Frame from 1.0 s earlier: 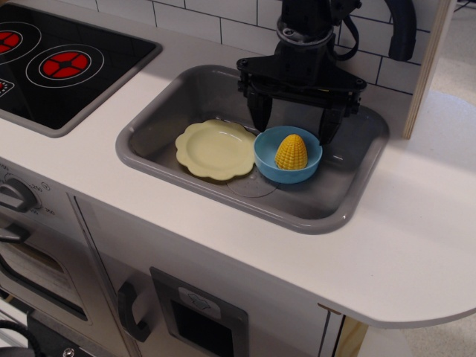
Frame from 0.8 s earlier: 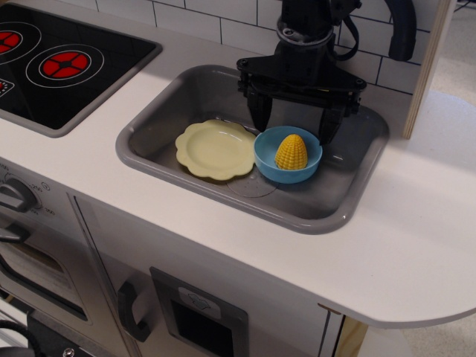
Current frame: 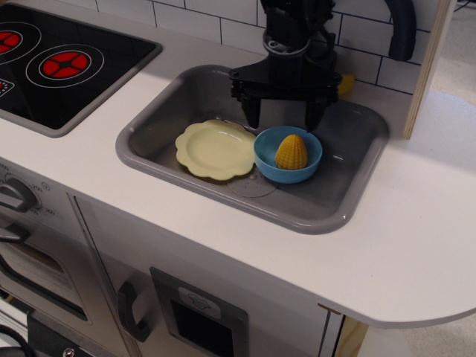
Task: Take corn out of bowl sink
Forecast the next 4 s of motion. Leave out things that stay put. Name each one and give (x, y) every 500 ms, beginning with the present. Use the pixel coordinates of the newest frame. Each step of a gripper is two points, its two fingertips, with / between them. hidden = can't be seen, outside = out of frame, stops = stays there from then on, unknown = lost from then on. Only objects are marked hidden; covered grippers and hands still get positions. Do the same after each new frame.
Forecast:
yellow toy corn: (292, 153) (292, 153) (292, 153) (293, 153) (297, 150) (309, 137) (305, 164) (295, 190) (289, 203)
black robot gripper: (254, 129)/(311, 131) (258, 138)/(312, 142) (264, 150)/(318, 156) (280, 150)/(310, 153) (286, 145)/(315, 147) (293, 133)/(327, 133) (287, 159)/(322, 160) (278, 183)/(317, 186) (272, 193)/(319, 197)

